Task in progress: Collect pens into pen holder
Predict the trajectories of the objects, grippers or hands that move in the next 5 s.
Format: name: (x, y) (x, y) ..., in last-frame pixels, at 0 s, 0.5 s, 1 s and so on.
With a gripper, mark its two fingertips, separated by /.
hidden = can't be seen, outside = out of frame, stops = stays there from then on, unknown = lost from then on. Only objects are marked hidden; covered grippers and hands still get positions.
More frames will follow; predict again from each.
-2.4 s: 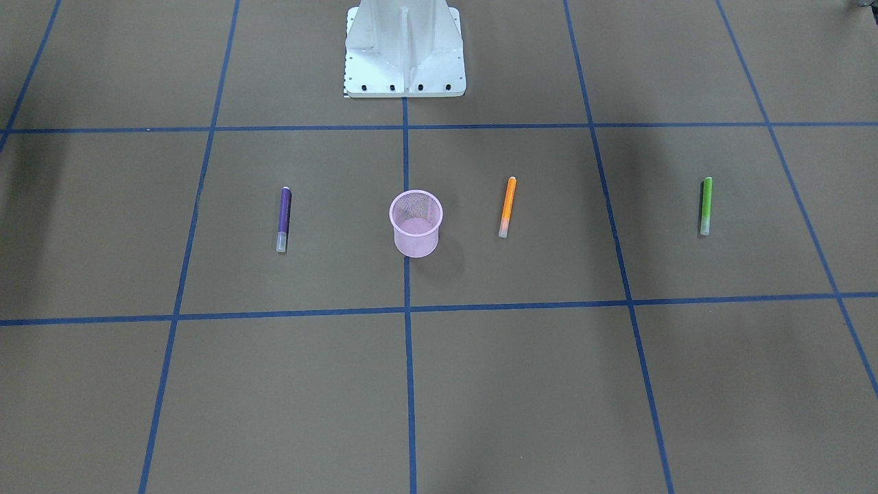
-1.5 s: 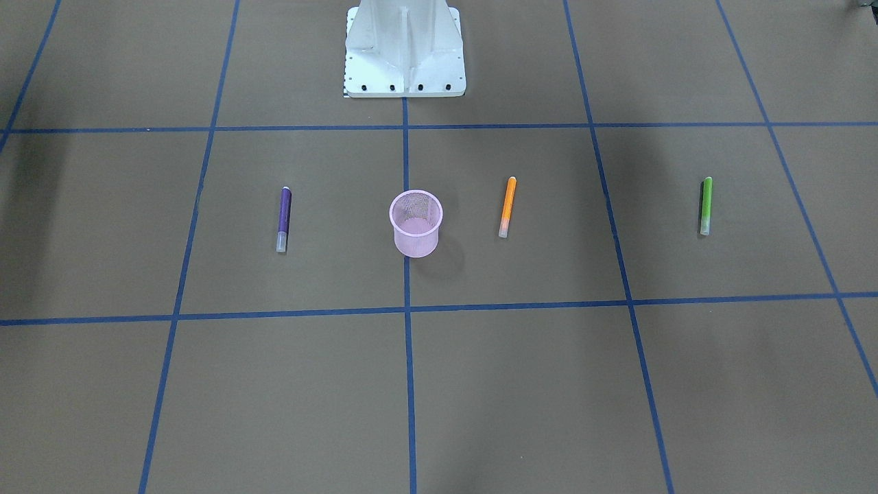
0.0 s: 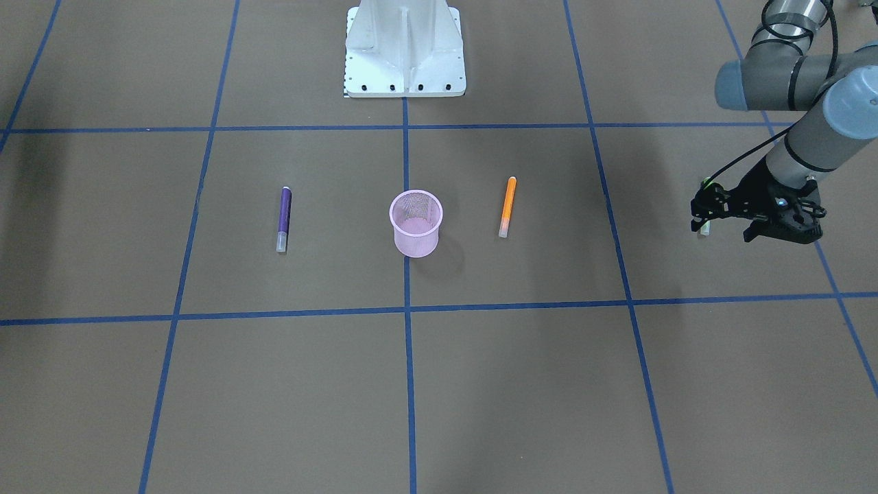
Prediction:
green pen: (707, 206) (707, 206) (707, 206) (707, 206) (707, 206) (707, 206) (702, 204) (697, 201) (657, 207) (581, 222) (520, 233)
robot's left gripper: (742, 239)/(694, 229) (733, 229)/(687, 219) (731, 229)/(686, 219) (728, 226)/(684, 217) (720, 224)/(691, 218) (715, 222)/(692, 217) (707, 220)/(696, 218) (702, 215)/(694, 213) (671, 227)/(662, 225) (595, 243)/(585, 240) (519, 249)/(508, 245)

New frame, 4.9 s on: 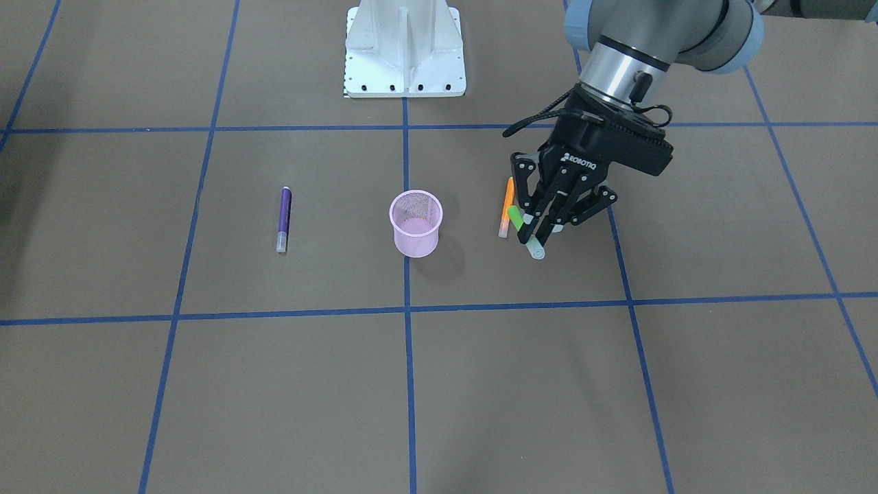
green pen: (525, 232) (504, 238) (482, 244) (465, 249) (467, 249) (468, 250) (456, 240) (438, 227) (425, 222) (416, 220) (416, 222)
robot's left gripper: (537, 246)/(526, 242) (496, 257)/(485, 253) (476, 264)/(465, 259) (472, 262)/(462, 258) (473, 262)/(462, 258) (474, 263)/(463, 258) (477, 263)/(466, 259) (451, 244)/(441, 239) (416, 219)/(407, 214) (418, 229)/(409, 224) (418, 233)/(410, 228)

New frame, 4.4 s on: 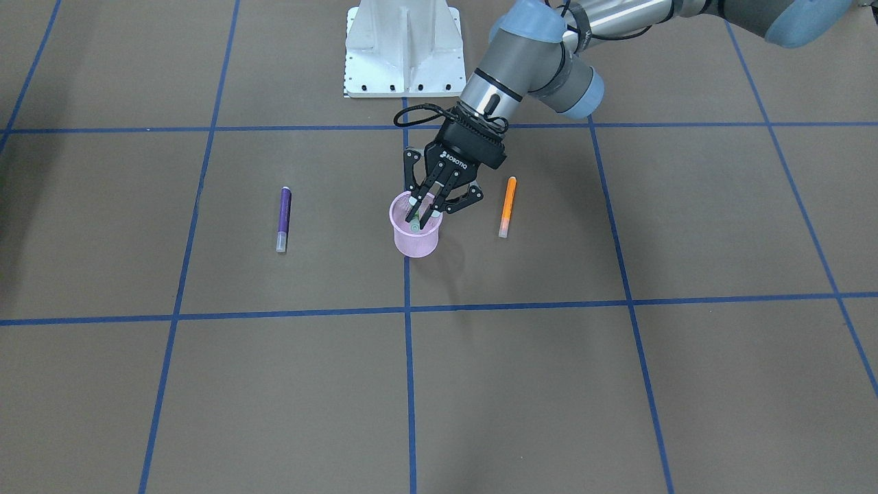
yellow pen: hidden hidden hidden hidden (4, 294) (59, 289) (152, 279) (209, 265) (223, 263) (236, 262) (247, 260)
robot's left gripper: (417, 227)/(408, 222) (419, 233)/(410, 229) (432, 231)/(392, 208) (448, 228)/(399, 201) (503, 236)/(453, 216) (519, 224)/(469, 210) (529, 221)/(483, 209) (522, 221)/(479, 209) (522, 226)/(483, 217) (519, 225)/(488, 218) (515, 224)/(493, 219)
robot's right gripper: outside outside outside outside outside (55, 305)/(43, 310) (148, 286)/(137, 292) (208, 269)/(198, 275) (240, 264)/(230, 270) (244, 265)/(234, 271) (248, 264)/(238, 270)

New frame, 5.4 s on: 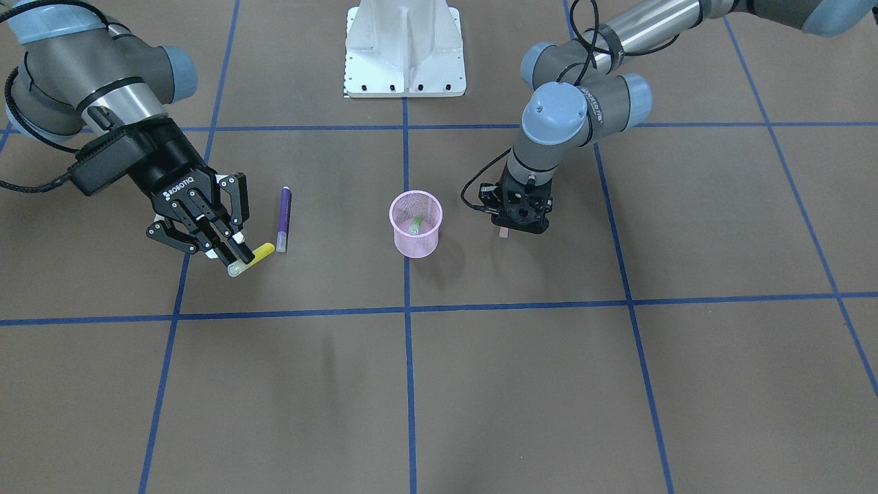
orange pen: (508, 207) (519, 220) (541, 233) (557, 241) (562, 245) (568, 248) (532, 235) (495, 221) (459, 208) (444, 204) (439, 203)
yellow pen: (251, 259) (281, 249) (339, 231) (384, 221) (397, 223) (410, 225) stops
robot's left gripper: (508, 223)/(500, 222) (515, 230)/(506, 228) (545, 248)/(536, 245) (562, 256)/(553, 253) (567, 260)/(558, 257) (570, 261)/(560, 258) (560, 264)/(550, 260) (517, 252)/(507, 247) (464, 223)/(455, 217) (443, 215)/(435, 209) (441, 215)/(433, 209)
robot's right gripper: (251, 263)/(241, 270) (271, 255)/(261, 262) (346, 229)/(337, 236) (400, 209)/(391, 215) (413, 196)/(404, 201) (425, 184)/(396, 200) (433, 180)/(384, 207) (373, 218)/(322, 227) (312, 230)/(263, 227) (299, 236)/(250, 235) (299, 238)/(256, 237)

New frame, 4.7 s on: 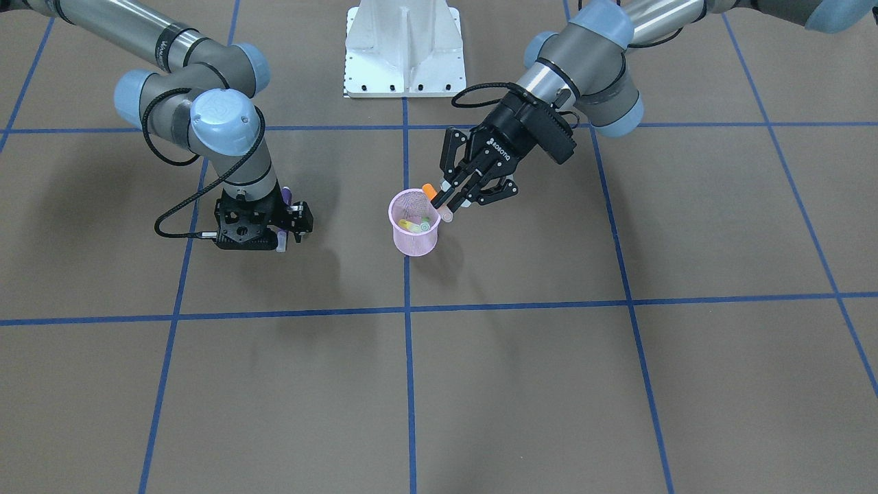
orange pen: (438, 203) (439, 203) (441, 204) (441, 205) (442, 206) (443, 206) (445, 207) (446, 207) (441, 207) (435, 213) (430, 223)
robot's left gripper: (441, 215)/(433, 209) (443, 216)/(435, 209) (445, 216)/(437, 210) (446, 218)/(438, 211) (446, 219)/(438, 212) (446, 219)/(439, 212) (450, 220)/(442, 214) (450, 220)/(442, 214) (448, 219)/(440, 213) (437, 225)/(429, 219) (433, 237)/(425, 232)
robot's right gripper: (298, 239)/(251, 238) (299, 236)/(266, 236) (290, 237)/(279, 237) (293, 237)/(272, 237) (295, 237)/(270, 237) (294, 237)/(269, 237) (294, 237)/(271, 237) (287, 237)/(279, 237) (288, 237)/(280, 237) (290, 239)/(281, 240) (288, 243)/(279, 244)

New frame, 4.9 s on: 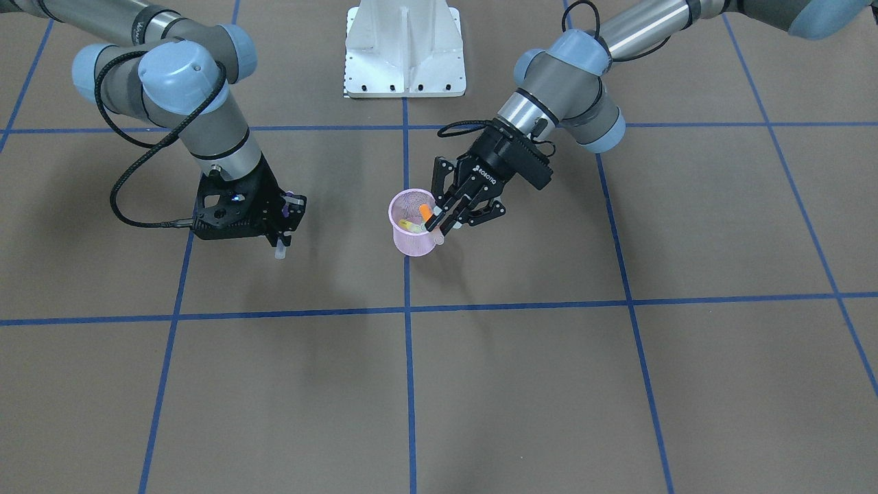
orange pen: (432, 224) (424, 221) (416, 219) (411, 218) (410, 218) (410, 218) (410, 218) (409, 219) stops
purple pen: (284, 229) (286, 232) (288, 235) (303, 237) (330, 237) (362, 225) (395, 212) (410, 214) (413, 221) stops
robot's left gripper: (435, 237)/(427, 231) (429, 233)/(422, 228) (423, 225)/(415, 220) (438, 221)/(398, 189) (486, 237)/(443, 209) (568, 253)/(524, 232) (593, 259)/(550, 242) (600, 261)/(558, 244) (602, 262)/(559, 246) (609, 263)/(566, 246) (625, 271)/(582, 252)
robot's right gripper: (288, 242)/(279, 243) (287, 244)/(278, 245) (291, 237)/(282, 239) (297, 251)/(287, 253) (332, 243)/(322, 246) (385, 213)/(375, 217) (408, 202)/(399, 206) (416, 207)/(407, 211) (419, 212)/(411, 216) (439, 195)/(414, 207) (450, 174)/(400, 200)

